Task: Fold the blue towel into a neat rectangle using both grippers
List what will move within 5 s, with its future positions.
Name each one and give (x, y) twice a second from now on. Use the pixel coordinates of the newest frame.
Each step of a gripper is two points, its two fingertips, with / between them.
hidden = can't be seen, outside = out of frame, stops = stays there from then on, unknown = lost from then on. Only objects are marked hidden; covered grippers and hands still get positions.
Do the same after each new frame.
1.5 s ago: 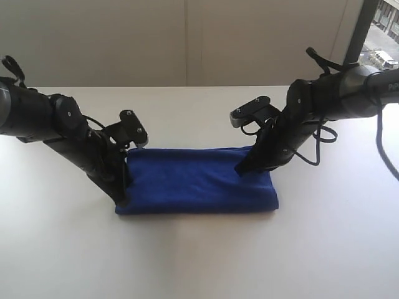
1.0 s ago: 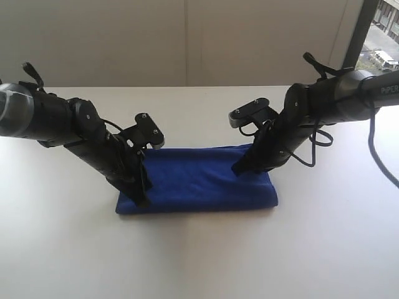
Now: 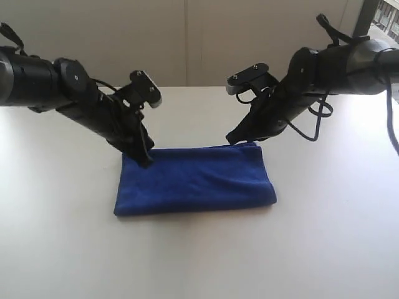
robot's left gripper: (157, 103)/(158, 105) (147, 118)/(148, 118) (144, 126)/(146, 127) (139, 128)/(140, 129) (136, 128)/(137, 129) (131, 85)/(133, 86) (48, 21)/(51, 22) outside outside outside outside
robot's right gripper: (248, 139)/(248, 139) (241, 153)/(241, 153) (246, 153)/(246, 153) (250, 156)/(250, 156) (253, 156)/(253, 156) (252, 131)/(252, 131) (294, 65)/(295, 65) outside (389, 215)/(389, 215) (397, 223)/(397, 223) (397, 223)/(397, 223)

